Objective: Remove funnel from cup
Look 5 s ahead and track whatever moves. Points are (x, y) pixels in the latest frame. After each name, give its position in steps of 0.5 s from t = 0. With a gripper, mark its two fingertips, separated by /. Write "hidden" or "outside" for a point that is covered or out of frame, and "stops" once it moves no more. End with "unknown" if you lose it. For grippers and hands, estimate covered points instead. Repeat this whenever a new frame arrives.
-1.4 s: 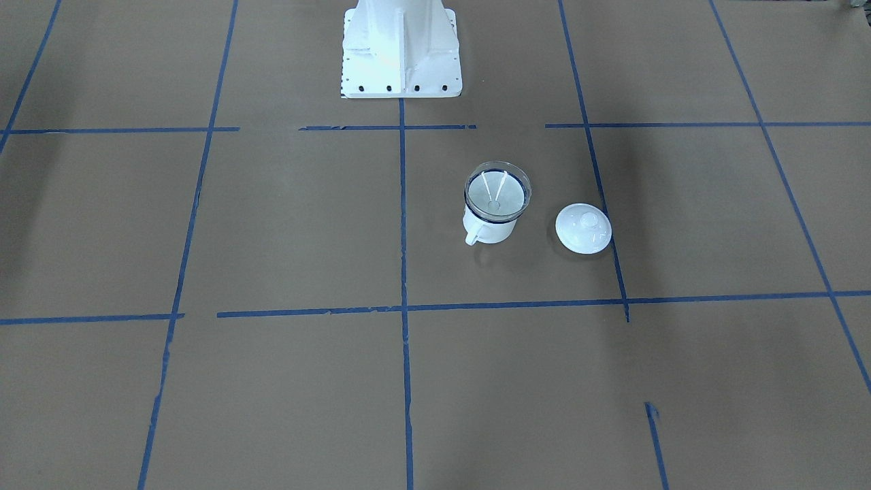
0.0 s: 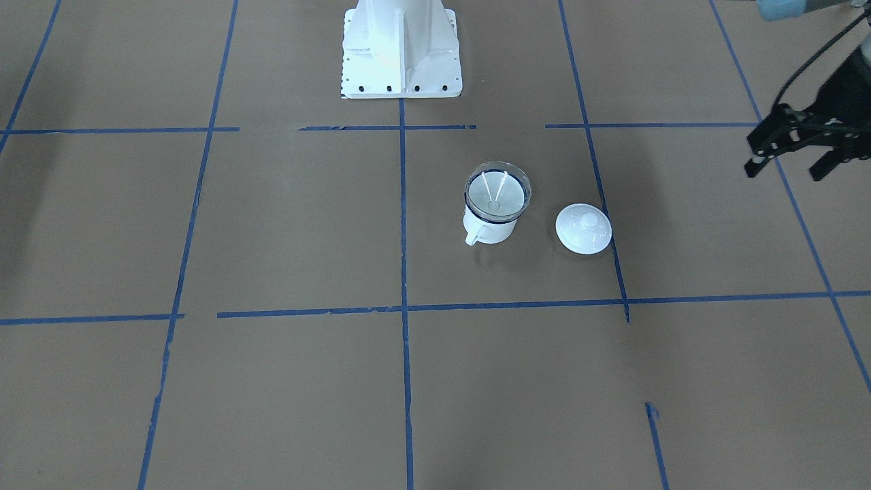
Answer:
clear plastic funnel: (497, 196) (497, 196) (497, 196) (497, 196) (497, 196) (497, 196) (497, 196) (495, 193) (494, 190) (493, 187) (513, 177)
robot's left gripper: (811, 177)/(750, 173) (686, 191)/(626, 185) (635, 193)/(578, 188) (580, 186)/(528, 184) (560, 190)/(513, 188) (546, 197)/(521, 196) (536, 199)/(527, 198) (530, 196)/(526, 196) (524, 192)/(522, 192) (523, 185)/(521, 185) (543, 177)/(541, 177)

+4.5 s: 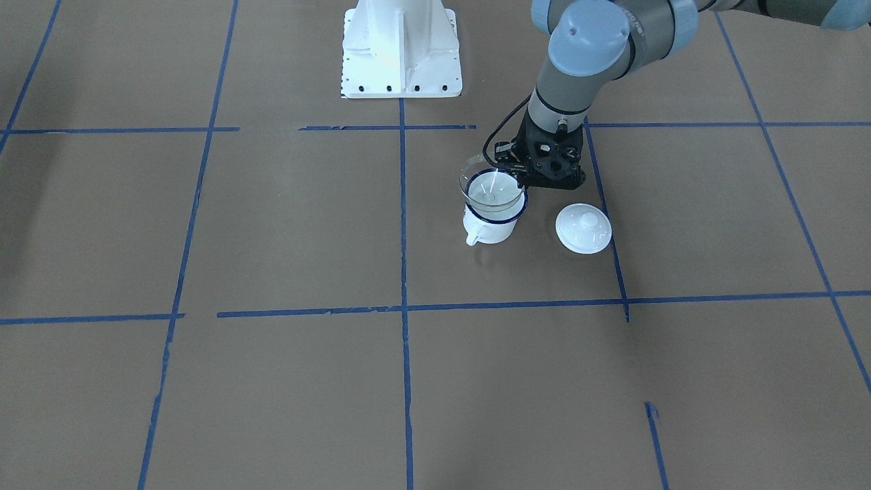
clear plastic funnel: (493, 186) (516, 176) (525, 167) (525, 159) (551, 277) (582, 359) (587, 365) (591, 371) (588, 373) stops
robot's left gripper: (524, 184)/(522, 184) (546, 176)/(544, 176) (577, 159)/(575, 159) (568, 183)/(565, 182) (595, 280)/(593, 279) (623, 356)/(621, 355) (624, 360)/(622, 360) (627, 364)/(625, 364) (620, 363)/(618, 363) (622, 361)/(608, 360) (641, 354)/(583, 350)

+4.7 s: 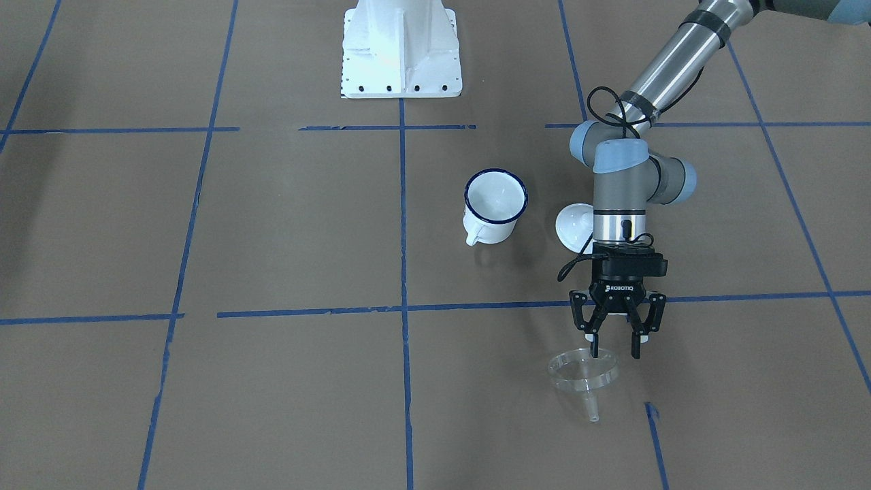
robot's left gripper: (632, 359)/(597, 358) (641, 353)/(581, 345) (658, 320)/(591, 304) (655, 261)/(594, 249) (643, 238)/(590, 233) (614, 227)/(567, 227) (609, 222)/(564, 224) (610, 223)/(572, 224) (600, 224)/(577, 224) stops

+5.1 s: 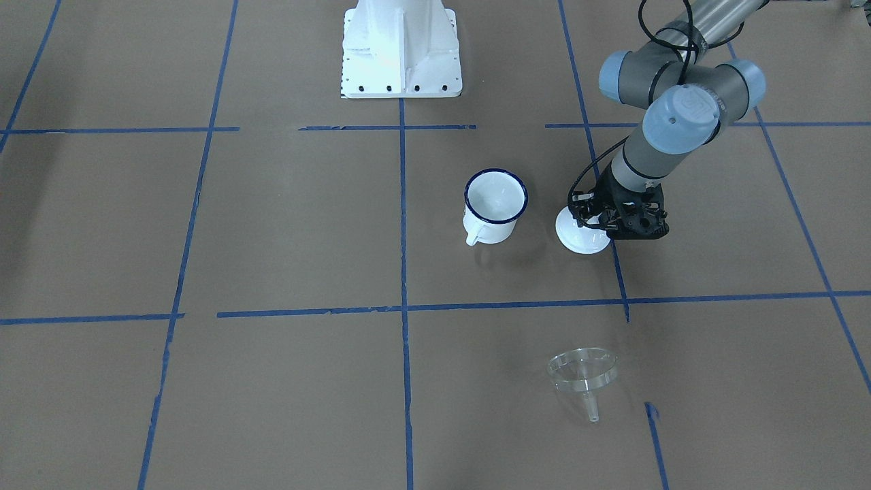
white round lid: (584, 229) (581, 225) (580, 199) (562, 189) (537, 184) (511, 179) (503, 183) (499, 188) stops
robot's left gripper: (599, 224)/(578, 224) (595, 222)/(578, 221) (595, 187)/(577, 188) (592, 162)/(571, 163) (541, 156)/(521, 157) (522, 170)/(502, 171) (516, 184)/(498, 185) (512, 182)/(493, 183) stops

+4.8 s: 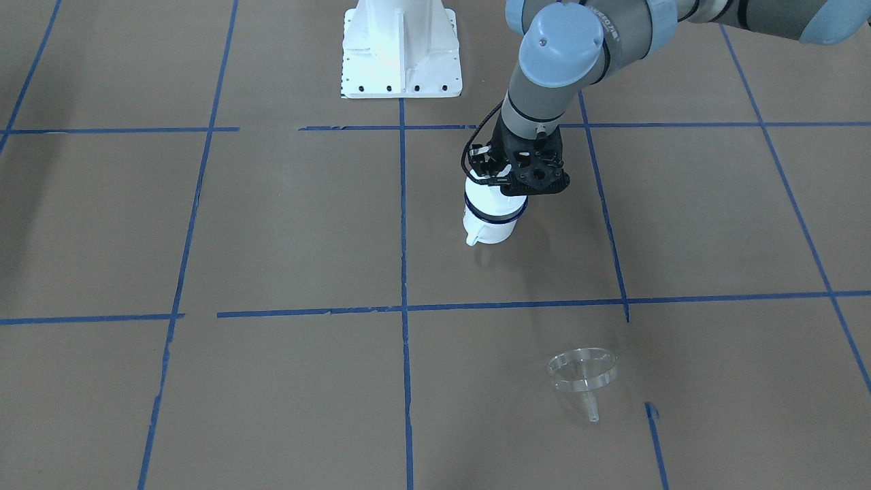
robot's left gripper: (509, 181)/(490, 182) (510, 181)/(491, 182) (510, 181)/(491, 182) (519, 180)/(482, 182) (525, 177)/(475, 180) (521, 178)/(471, 180) (515, 175)/(466, 176) (511, 172)/(462, 173) (509, 171)/(460, 172) (508, 170)/(460, 170) (517, 164)/(467, 162)

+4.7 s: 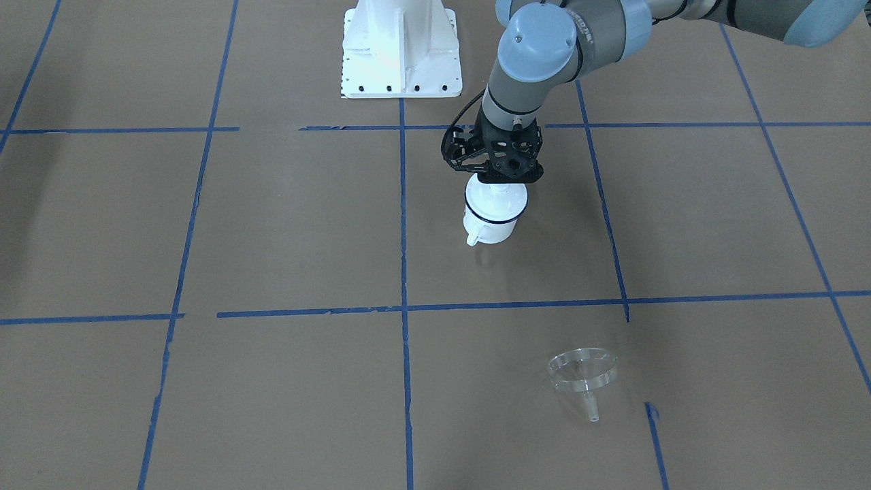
robot's left gripper: (507, 167)/(459, 167) (536, 165)/(483, 163) (646, 196)/(584, 188) (814, 243)/(740, 227) outside outside outside outside stops

